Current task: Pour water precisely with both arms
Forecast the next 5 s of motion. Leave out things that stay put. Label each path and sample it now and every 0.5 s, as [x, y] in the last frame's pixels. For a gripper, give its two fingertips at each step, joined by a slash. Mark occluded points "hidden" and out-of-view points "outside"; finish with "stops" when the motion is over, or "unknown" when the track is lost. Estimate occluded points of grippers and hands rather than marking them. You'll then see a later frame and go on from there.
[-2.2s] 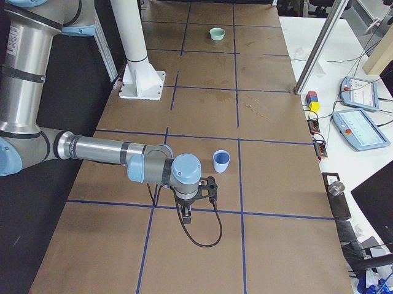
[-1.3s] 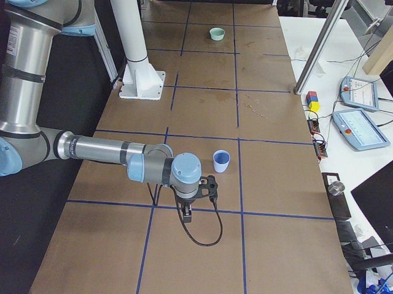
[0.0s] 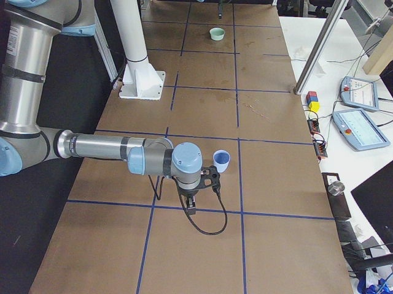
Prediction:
pale green bowl: [217, 34] [217, 34] [217, 34] [218, 37] [221, 42] [223, 46] [219, 61] [216, 76] [214, 83] stops
robot's left gripper: [222, 12]/[221, 17] [219, 24]/[219, 29] [217, 30]/[217, 32] [218, 31]/[218, 31] [223, 32]/[223, 32] [222, 43]/[222, 43] [216, 63]/[216, 63] [214, 74]/[214, 74] [213, 79]/[213, 79] stops

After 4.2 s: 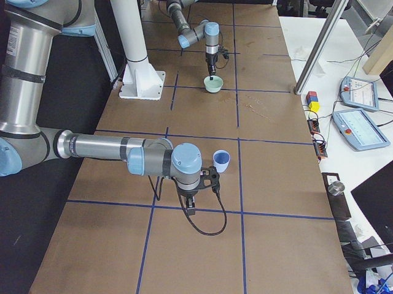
robot's left gripper: [213, 79]/[213, 80] [212, 80]/[212, 81] [213, 76]/[215, 80] [216, 62]/[218, 68] [216, 54]/[217, 60] stops
robot's right gripper: [187, 189]/[191, 210] [187, 189]/[191, 210] [190, 183]/[194, 204] [199, 168]/[205, 188] [211, 147]/[216, 167] [214, 126]/[216, 144] [208, 131]/[209, 146] [205, 142]/[206, 156] [209, 151]/[209, 165] [215, 154]/[215, 168] [217, 156]/[217, 170]

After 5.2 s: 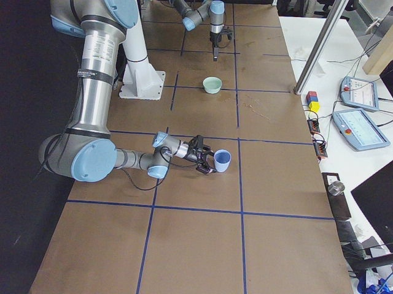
light blue cup: [222, 160] [222, 161] [222, 162] [222, 162] [223, 162] [223, 162] [226, 152] [228, 141] [230, 131] [227, 112] [224, 100]
robot's right gripper: [217, 157]/[217, 171] [220, 156]/[220, 170] [221, 158]/[221, 173] [224, 156]/[223, 170] [225, 157]/[224, 171] [226, 159]/[225, 172] [230, 155]/[230, 167] [232, 143]/[233, 154] [231, 128]/[234, 137] [228, 110]/[233, 116] [222, 88]/[226, 92]

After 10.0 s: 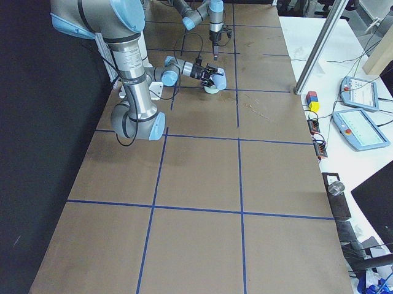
light blue cup: [219, 79] [219, 78] [220, 77] [220, 76] [220, 77] [222, 82] [223, 94] [221, 123] [220, 142] [219, 156] [219, 157]
robot's right gripper: [220, 85]/[224, 76] [220, 85]/[224, 76] [220, 84]/[224, 75] [220, 81]/[224, 72] [220, 78]/[225, 77] [222, 75]/[225, 82] [225, 92]/[225, 101] [223, 120]/[223, 131] [222, 146]/[223, 158] [222, 154]/[222, 165] [222, 153]/[222, 166]

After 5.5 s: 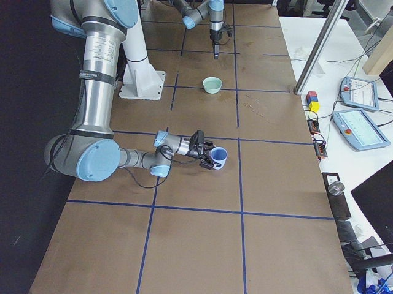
robot's right gripper: [221, 152]/[221, 166] [221, 150]/[221, 164] [214, 149]/[215, 163] [207, 147]/[208, 161] [203, 149]/[205, 163] [199, 157]/[201, 172] [194, 164]/[197, 180] [195, 175]/[198, 193] [199, 188]/[203, 207] [199, 196]/[204, 218] [197, 194]/[200, 216]

